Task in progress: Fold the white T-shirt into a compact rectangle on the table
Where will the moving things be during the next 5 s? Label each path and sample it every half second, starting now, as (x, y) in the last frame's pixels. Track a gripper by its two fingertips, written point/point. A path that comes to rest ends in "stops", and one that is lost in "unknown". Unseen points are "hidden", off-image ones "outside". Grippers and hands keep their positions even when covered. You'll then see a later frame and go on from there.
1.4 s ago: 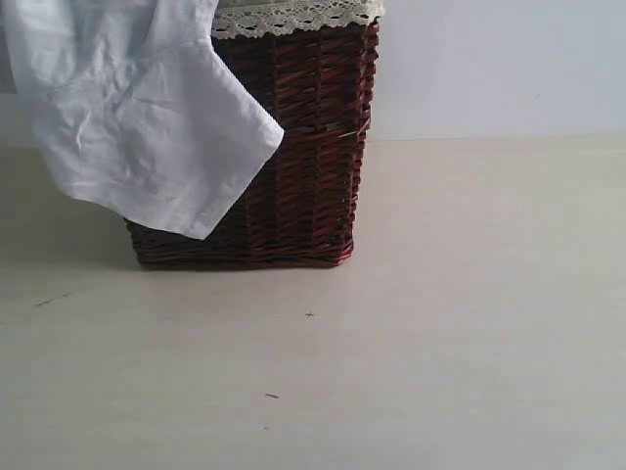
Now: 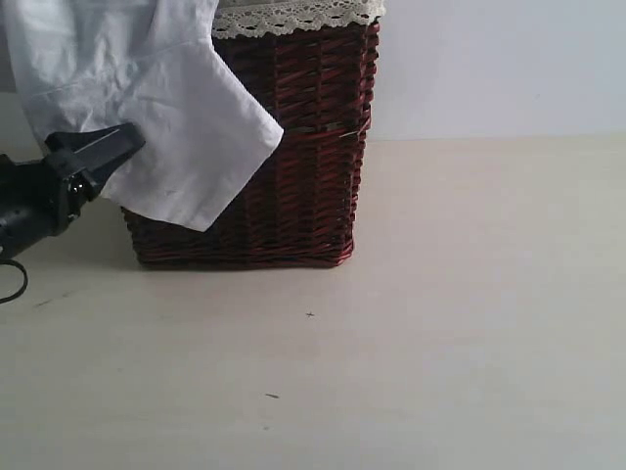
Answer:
white T-shirt with red lettering: (135, 103) (114, 81) (38, 66) hidden hidden hidden hidden hidden (152, 201) (145, 186) (129, 217)
robot's left gripper: (113, 165)/(140, 134) (128, 133)/(128, 133) outside outside outside outside outside outside outside outside outside

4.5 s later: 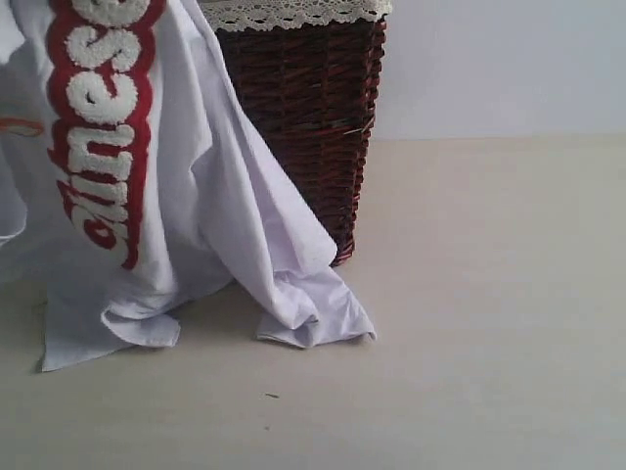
white T-shirt with red lettering: (145, 186) (129, 217) (91, 280) (84, 334) (90, 377) (90, 377) (90, 377) (90, 377) (90, 377) (89, 374) (86, 370)
robot's left gripper: outside outside outside outside/(18, 114) outside/(4, 39) (132, 218)/(156, 212) (32, 206)/(78, 217) (35, 300)/(78, 316) outside/(38, 363) outside outside

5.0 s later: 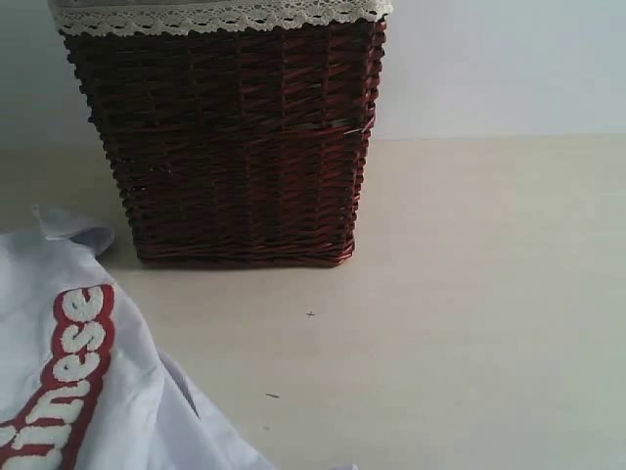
robot's left gripper: outside outside outside outside (21, 402)/(35, 406) (29, 350)/(30, 350) (32, 354)/(33, 354) (34, 351)/(34, 351) (37, 348)/(38, 349) (38, 348)/(38, 348) (42, 348)/(43, 348)
robot's right gripper: outside outside outside outside outside outside outside outside outside outside (494, 298)/(502, 289)

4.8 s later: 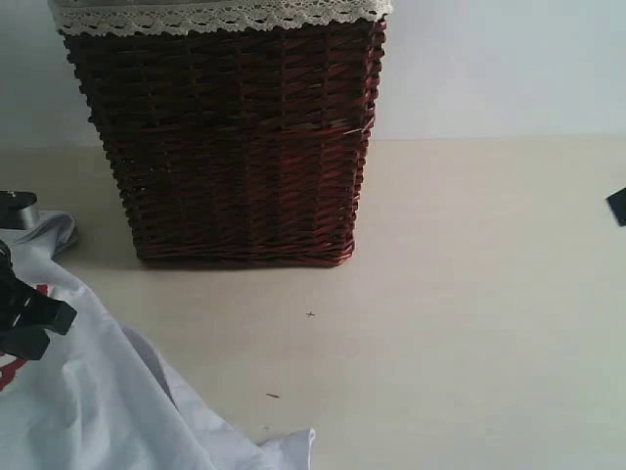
white T-shirt with red lettering: (88, 379) (88, 379) (88, 379) (88, 379) (97, 379) (136, 374) (153, 346) (171, 318) (171, 335) (176, 358) (176, 363)
robot's left gripper: (40, 348)/(41, 348) (43, 348)/(44, 348) (43, 347)/(44, 347) (43, 346)/(44, 346) (43, 346)/(44, 346) (43, 347)/(44, 347) (42, 353)/(42, 353) (49, 353)/(49, 354) (135, 392)/(135, 392) outside outside
robot's right gripper: outside (422, 436)/(439, 398) (287, 450)/(321, 413) (293, 454)/(311, 433) (304, 428)/(305, 425) (375, 345)/(376, 343) (385, 227)/(387, 225) (382, 148)/(385, 146) (417, 229)/(419, 227) (408, 241)/(441, 210) (361, 324)/(393, 295)

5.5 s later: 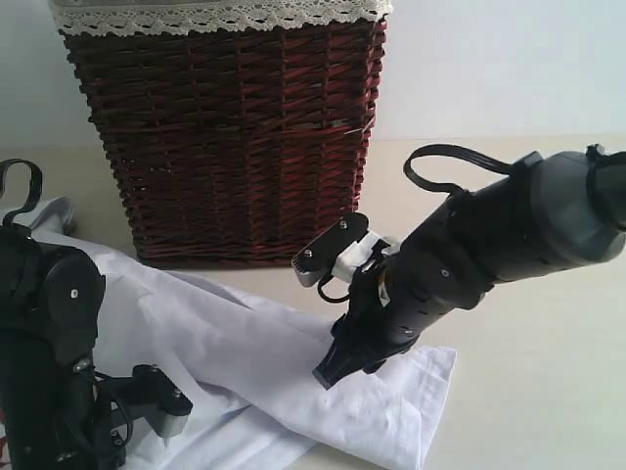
white T-shirt with red lettering: (176, 367) (178, 362) (220, 342) (232, 334) (234, 330) (229, 328) (220, 336) (212, 350) stops
robot's left gripper: outside outside outside (160, 441)/(171, 462) (262, 449)/outside outside outside outside outside outside outside
robot's right gripper: (342, 359)/(370, 332) (339, 328)/(340, 327) (394, 180)/(396, 179) (417, 111)/(420, 108) (420, 115)/(424, 112) (425, 112)/(428, 108) (432, 90)/(436, 86) (431, 87)/(455, 69) (436, 245)/(437, 245) (376, 274)/(376, 273) (376, 271)/(376, 271)

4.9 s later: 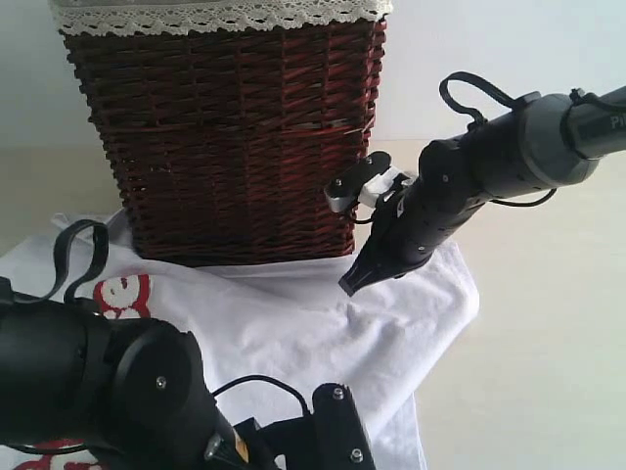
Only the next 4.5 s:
white T-shirt with red lettering: (210, 352) (210, 352) (211, 353) (212, 354) (212, 354) (212, 354) (212, 354) (212, 354) (220, 353) (228, 353)
robot's left gripper: outside outside outside outside (353, 458)/(354, 459) (321, 330)/(321, 330) (328, 324)/(328, 324) (300, 336)/(300, 336) (294, 321)/(294, 321) (277, 309)/(277, 309)
robot's right gripper: (376, 271)/(376, 271) (376, 270)/(376, 270) (376, 270)/(376, 269) (389, 263)/(389, 263) (404, 176)/(404, 176) (434, 301)/(434, 301) outside outside outside outside

